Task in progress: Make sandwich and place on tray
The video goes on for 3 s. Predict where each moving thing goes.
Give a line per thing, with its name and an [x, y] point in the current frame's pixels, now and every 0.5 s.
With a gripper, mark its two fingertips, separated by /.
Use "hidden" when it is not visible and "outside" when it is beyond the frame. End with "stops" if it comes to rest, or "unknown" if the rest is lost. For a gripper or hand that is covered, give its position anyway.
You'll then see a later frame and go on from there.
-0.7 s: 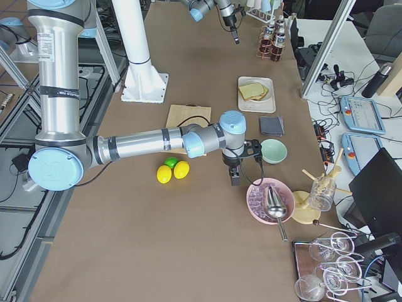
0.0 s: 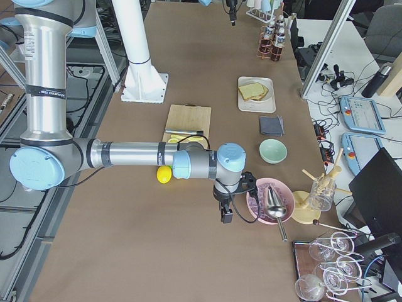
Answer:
robot's left gripper: [235, 18]/[234, 23] [238, 3]/[236, 9] outside outside outside stops
robot's right gripper: [218, 198]/[223, 219] [214, 201]/[218, 224] [217, 199]/[219, 222] [223, 195]/[224, 217] stops

